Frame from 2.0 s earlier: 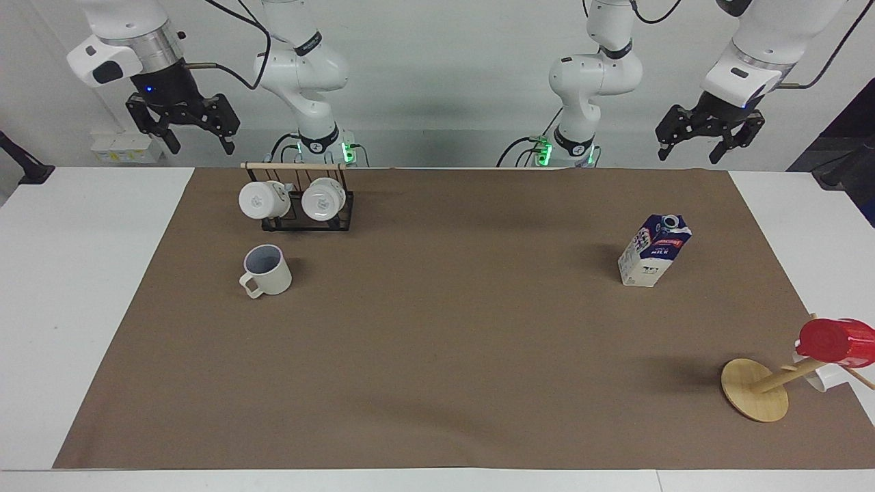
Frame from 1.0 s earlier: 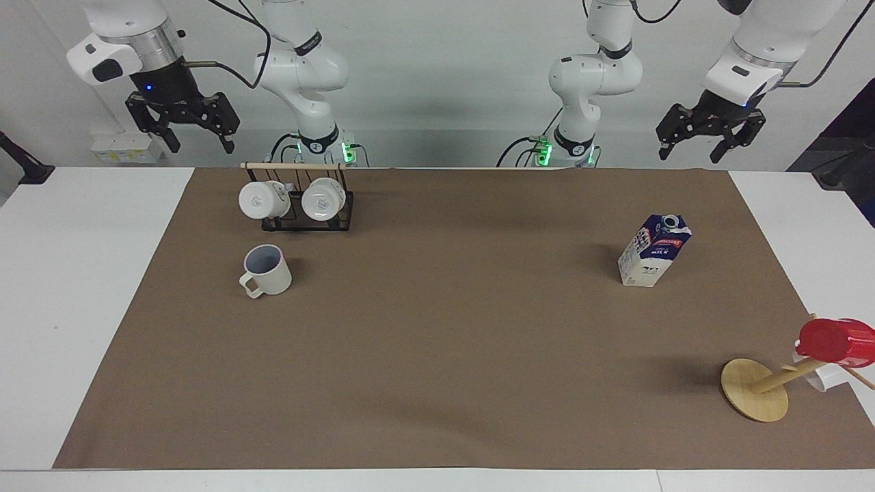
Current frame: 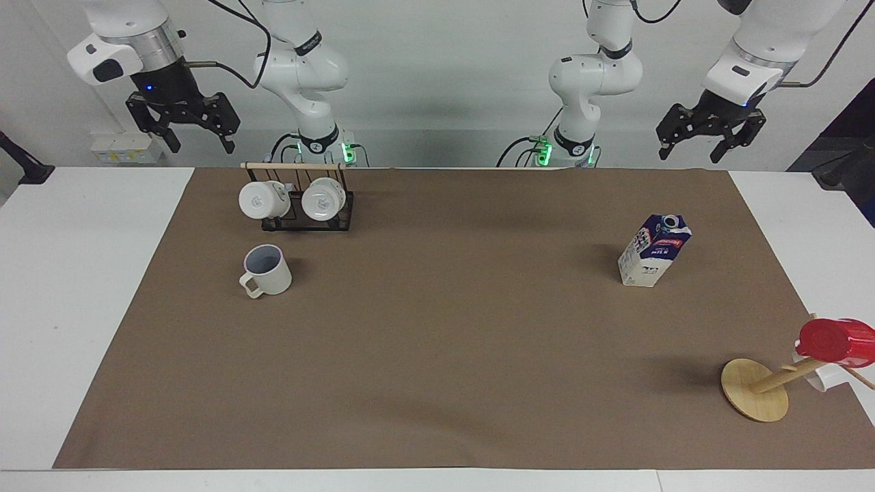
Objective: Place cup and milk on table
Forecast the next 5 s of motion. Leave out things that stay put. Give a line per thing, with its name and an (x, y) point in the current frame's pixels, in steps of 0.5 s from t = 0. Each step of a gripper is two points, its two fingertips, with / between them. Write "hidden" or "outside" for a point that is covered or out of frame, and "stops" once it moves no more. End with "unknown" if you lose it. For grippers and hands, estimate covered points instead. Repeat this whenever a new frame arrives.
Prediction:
white mug with dark interior: (267, 271) (267, 271) (267, 271) (267, 271) (267, 271) (267, 271) (267, 272) (263, 274) (276, 261) (338, 257) (401, 264)
blue and white milk carton: (654, 251) (654, 251) (654, 251) (654, 251) (654, 251) (654, 251) (654, 251) (654, 251) (658, 251) (669, 250) (672, 248)
robot's left gripper: (665, 157)/(713, 159) (666, 157)/(714, 159) (667, 156)/(714, 158) (668, 156)/(715, 157) (665, 180)/(709, 181) (657, 211)/(700, 214) (650, 225)/(690, 228) (652, 228)/(678, 230) (661, 228)/(679, 229) (672, 226)/(690, 228) (679, 222)/(698, 223)
robot's right gripper: (178, 149)/(229, 150) (198, 170)/(248, 170) (227, 217)/(271, 216) (252, 248)/(292, 246) (263, 265)/(301, 264) (263, 269)/(301, 266) (276, 271)/(291, 270) (280, 275)/(282, 275) (295, 257)/(297, 257) (357, 249)/(359, 249) (421, 260)/(423, 260)

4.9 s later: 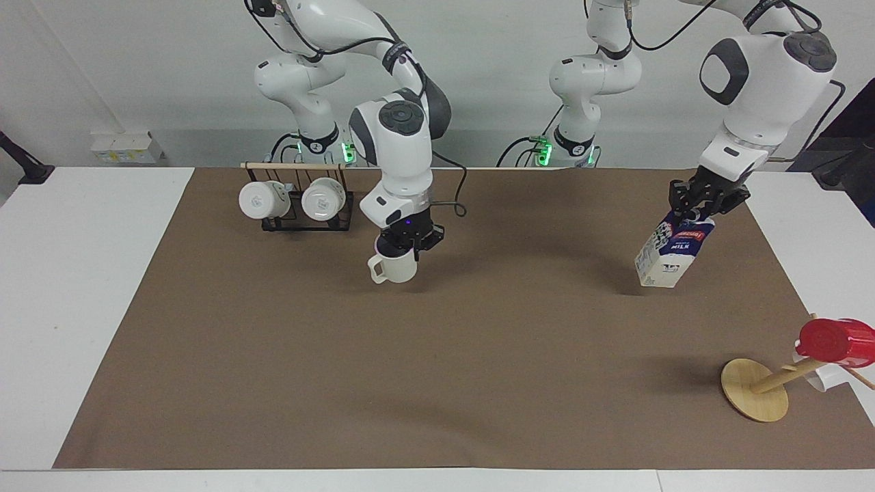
white mug with dark interior: (395, 262) (432, 271) (441, 272) stops
blue and white milk carton: (674, 249) (665, 245) (644, 238) (631, 235) (612, 232) (566, 226) (531, 233) (509, 247) (496, 252) stops
robot's left gripper: (678, 223)/(697, 224) (668, 220)/(687, 220) (648, 213)/(666, 212) (633, 211)/(651, 209) (616, 209)/(633, 206) (568, 201)/(585, 198) (529, 208)/(546, 206) (501, 225)/(518, 222) (489, 231)/(506, 229) (484, 233)/(512, 228) (502, 205)/(542, 199)
robot's right gripper: (413, 259)/(415, 259) (449, 268)/(450, 268) (459, 269)/(460, 269) (452, 270)/(467, 270) (430, 258)/(469, 258) (372, 232)/(415, 235) (300, 209)/(346, 212) (249, 197)/(295, 200) (218, 179)/(266, 181) (187, 142)/(238, 143) (186, 145)/(238, 144)

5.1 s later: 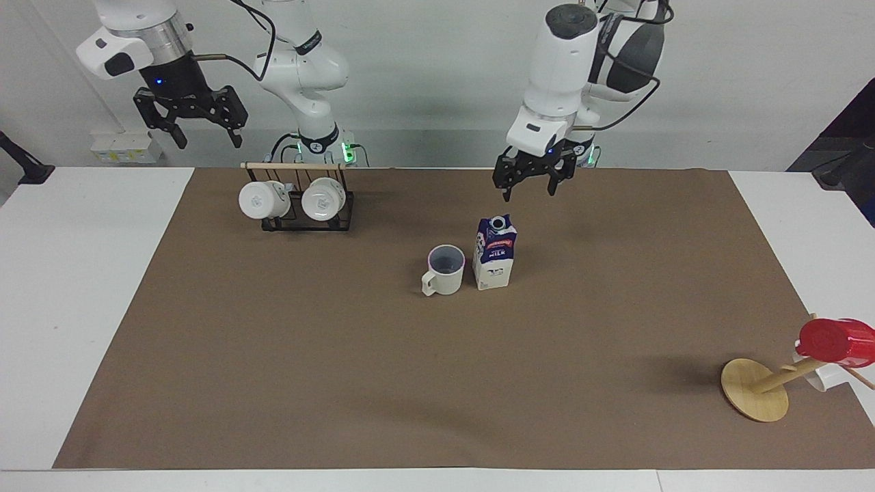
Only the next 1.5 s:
robot's left gripper: (511, 199)/(552, 193) (624, 161)/(672, 160) (650, 151)/(699, 151) (652, 151)/(701, 151)

